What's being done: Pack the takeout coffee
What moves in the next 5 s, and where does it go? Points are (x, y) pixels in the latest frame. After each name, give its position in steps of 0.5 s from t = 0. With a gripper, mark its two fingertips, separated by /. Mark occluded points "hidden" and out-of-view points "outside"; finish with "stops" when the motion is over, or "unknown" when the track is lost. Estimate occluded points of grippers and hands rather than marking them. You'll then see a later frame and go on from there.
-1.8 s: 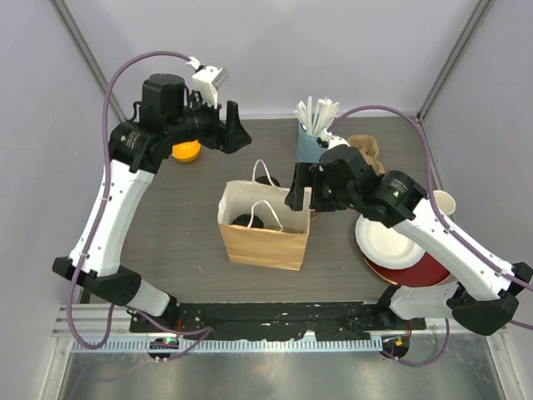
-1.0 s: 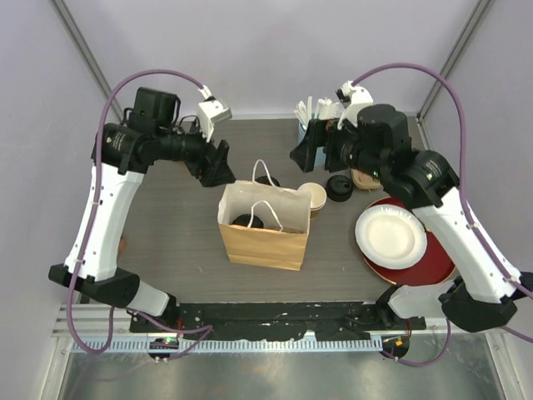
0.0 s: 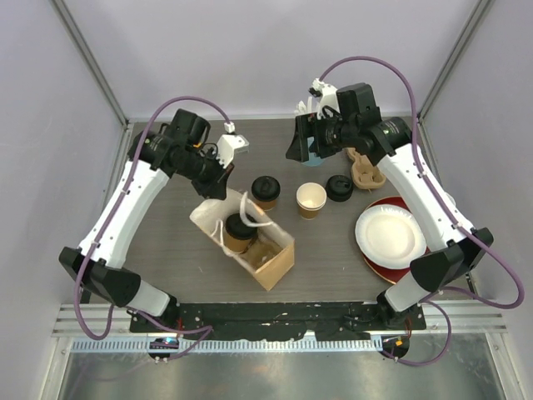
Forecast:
brown paper bag: (244, 239) (229, 249) (224, 253) (223, 253) (223, 253) (223, 252) (224, 253) (229, 252) (232, 249) stops
coffee cup with black lid: (266, 193) (266, 193) (266, 193) (266, 193) (268, 193) (272, 190) (273, 173) (272, 177) (248, 223) (244, 244) hidden
coffee cup with black lid: (240, 233) (226, 241) (220, 244) (218, 246) (219, 245) (220, 244) (220, 245) (222, 247) (224, 243) (223, 241) hidden
cardboard cup carrier: (252, 247) (238, 258) (232, 261) (231, 261) (231, 261) (231, 261) (231, 261) (233, 262) (235, 260) (236, 259) hidden
robot's left gripper: (226, 197)/(226, 197) (212, 204)/(212, 204) (204, 211)/(204, 211) (202, 212)/(202, 212) (203, 210)/(203, 210) (204, 209)/(204, 210) (205, 208)/(205, 209) (209, 208)/(210, 208) (213, 201)/(214, 201) stops
robot's right gripper: (288, 155)/(309, 149) (264, 170)/(281, 161) (255, 188)/(265, 177) (256, 198)/(262, 187) (261, 201)/(264, 192) (264, 197)/(264, 197) (262, 166)/(262, 166) (287, 152)/(288, 152) (249, 220)/(250, 220) (237, 241)/(238, 240) (243, 247)/(243, 246)

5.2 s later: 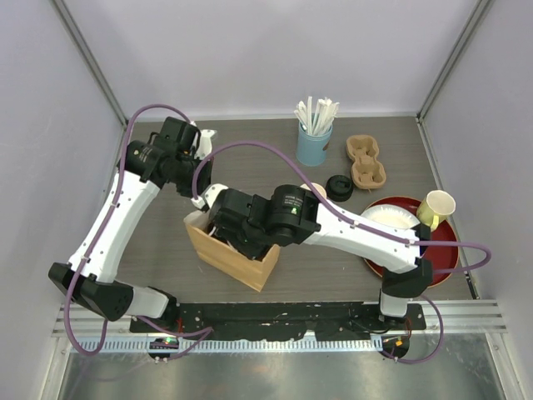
brown paper bag: (232, 246) (239, 244) (241, 241) (243, 238) (243, 236) (242, 236) (230, 248) (235, 250) (248, 240) (249, 239) (252, 235)
coffee cup with black lid: hidden (261, 254) hidden hidden hidden (265, 251) hidden (263, 258) (268, 252) (271, 250) (273, 247)
coffee cup with black lid: hidden (227, 238) (227, 236) (227, 234) (228, 233) (229, 233) hidden (237, 234) (238, 232) stops
robot's left gripper: (212, 198)/(212, 198) (210, 200)/(210, 200) (211, 200)/(212, 200) (212, 198)/(212, 198) (212, 198)/(212, 198) (212, 197)/(212, 198) (212, 197)/(212, 197) (217, 192)/(217, 192) (221, 192)/(221, 192) (222, 198)/(222, 198) (214, 186)/(225, 189)
robot's right gripper: (243, 247)/(243, 247) (254, 252)/(254, 251) (249, 253)/(249, 252) (259, 257)/(259, 257) (257, 258)/(258, 257) (252, 260)/(260, 245) (239, 247)/(252, 225) (243, 236)/(257, 217) (242, 233)/(257, 214) (235, 212)/(255, 193) (278, 126)/(303, 123)

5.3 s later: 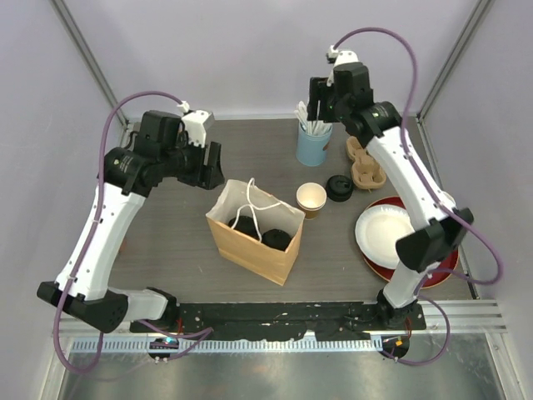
white wrapped straw: (311, 127) hidden hidden (311, 114) (303, 97) (267, 120) (239, 134) (233, 141) (235, 166) (243, 190) (248, 204)
robot's left gripper: (204, 173)/(224, 179) (176, 164)/(200, 167) (175, 164)/(199, 167) (185, 162)/(207, 165) (219, 119)/(238, 135) (246, 122)/(261, 153) (248, 140)/(248, 140) (237, 156)/(238, 157) (249, 180)/(249, 180) (247, 178)/(251, 182) (237, 169)/(252, 185)
robot's right gripper: (307, 110)/(330, 108) (300, 132)/(314, 127) (304, 122)/(304, 122) (315, 90)/(315, 89) (324, 84)/(324, 84) (264, 119)/(264, 119) (263, 115)/(265, 114) (304, 86)/(315, 87) (308, 104)/(316, 104) (308, 97)/(314, 98) (306, 102)/(313, 102)

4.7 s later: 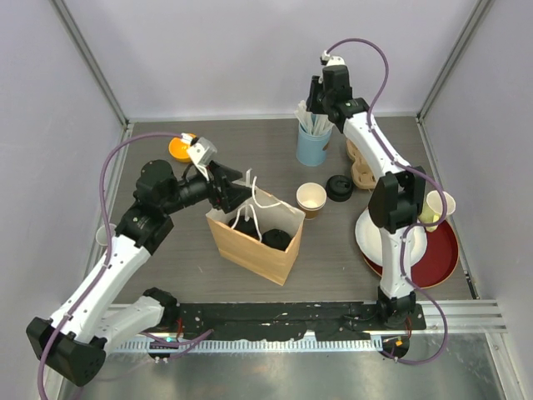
white wrapped straw: (313, 127) (313, 127) (313, 126) (313, 115) (314, 94) (301, 122) (290, 157) (290, 176) (284, 200) (272, 225) hidden
robot's left gripper: (242, 174)/(255, 189) (233, 166)/(248, 183) (228, 167)/(245, 184) (227, 165)/(245, 183) (223, 160)/(242, 177) (213, 151)/(233, 164) (225, 154)/(240, 166) (224, 156)/(239, 168) (224, 156)/(240, 169) (221, 154)/(239, 169) (164, 150)/(198, 152)
robot's right gripper: (307, 103)/(314, 104) (305, 104)/(311, 104) (308, 103)/(309, 103) (315, 90)/(315, 90) (316, 75)/(316, 75) (333, 35)/(333, 35) (276, 167)/(276, 167) (289, 152)/(289, 152) (289, 163)/(289, 163) (267, 180)/(287, 169) (350, 133)/(377, 141)

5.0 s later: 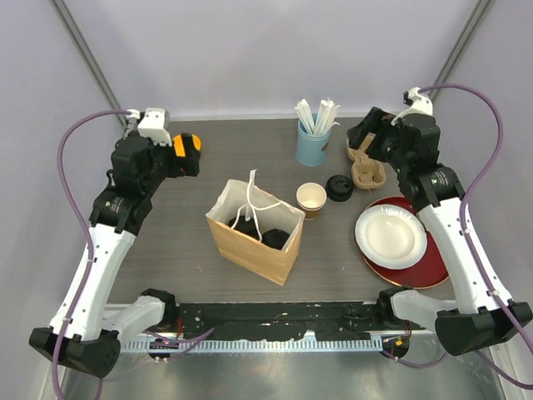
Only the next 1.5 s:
robot's left gripper: (165, 149)/(199, 151) (155, 219)/(185, 212) (160, 219)/(185, 212) unknown
robot's right gripper: (349, 132)/(376, 141) (371, 187)/(399, 198) (376, 189)/(404, 200) unknown

